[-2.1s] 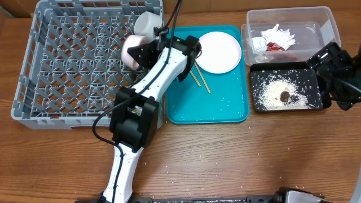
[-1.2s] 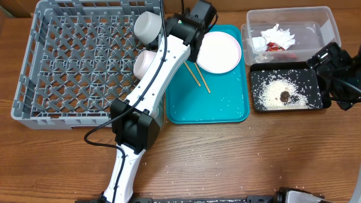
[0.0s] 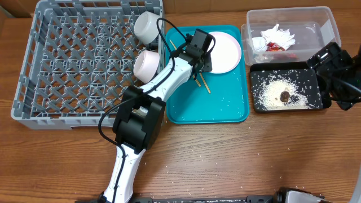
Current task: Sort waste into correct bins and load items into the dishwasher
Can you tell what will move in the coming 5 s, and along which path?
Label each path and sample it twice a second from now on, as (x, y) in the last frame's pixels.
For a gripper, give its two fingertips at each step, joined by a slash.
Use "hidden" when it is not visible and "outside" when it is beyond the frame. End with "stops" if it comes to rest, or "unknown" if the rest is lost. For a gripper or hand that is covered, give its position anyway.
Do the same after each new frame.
pink plate: (218, 52) (225, 62) (225, 67) (186, 51) (148, 34) (115, 22) (106, 23) (111, 23) (114, 27) (116, 30) (116, 31)
robot's left gripper: (195, 63)/(207, 62) (200, 65)/(207, 63) (199, 68)/(199, 68) (184, 47)/(184, 47) (118, 19)/(118, 19) (83, 7)/(83, 7) (90, 11)/(90, 11) (98, 17)/(98, 17) (104, 22)/(104, 22) (98, 28)/(117, 33) (150, 15)/(176, 24)

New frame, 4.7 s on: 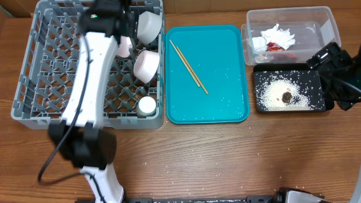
robot's left gripper: (103, 17)/(130, 22) (179, 23)/(197, 34) (206, 29)/(218, 51) (213, 28)/(234, 54) (198, 53)/(222, 59) (196, 71)/(216, 75) (191, 71)/(211, 73) (192, 69)/(212, 70) (192, 73)/(209, 73) (200, 74)/(200, 74) (166, 43)/(166, 43)

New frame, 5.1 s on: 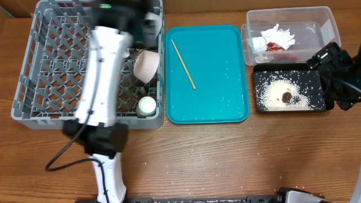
wooden chopstick: hidden (115, 58) (125, 81) (126, 81) (128, 82) (129, 82) (129, 82) (129, 82) hidden (129, 82) (129, 82)
wooden chopstick: (183, 64) (183, 64) (183, 64) (183, 64) (183, 64) (183, 64) (183, 65) (182, 67) (157, 52) (128, 70) (126, 82)
robot's left gripper: (142, 42)/(142, 42) (118, 60)/(118, 60) (118, 81)/(127, 81) (128, 59)/(145, 61) (181, 52)/(195, 53) (181, 68)/(192, 68) (180, 74)/(191, 74) (179, 85)/(179, 85) (134, 54)/(134, 54) (121, 83)/(121, 83) (113, 83)/(131, 84)

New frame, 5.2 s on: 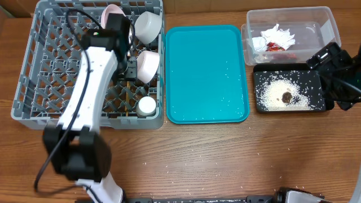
robot's left gripper: (113, 77)/(131, 77) (118, 79)/(140, 80) (133, 83)/(162, 95) (121, 93)/(152, 104) (103, 112)/(135, 117) (106, 117)/(136, 121) stops
robot's right gripper: (311, 61)/(334, 89) (311, 61)/(334, 89) (311, 61)/(334, 89) (311, 61)/(334, 89) (311, 61)/(334, 89) (311, 61)/(334, 89) (311, 61)/(334, 89) (308, 72)/(333, 100) (316, 65)/(352, 81) (284, 91)/(318, 92) (268, 110)/(298, 107)

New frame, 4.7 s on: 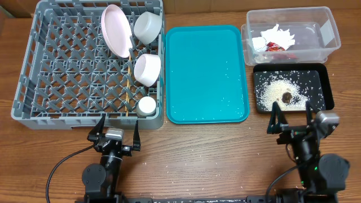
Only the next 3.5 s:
robot's right gripper: (274, 102)/(306, 101) (266, 112)/(295, 109) (266, 112)/(295, 110) (265, 113)/(294, 111) stops

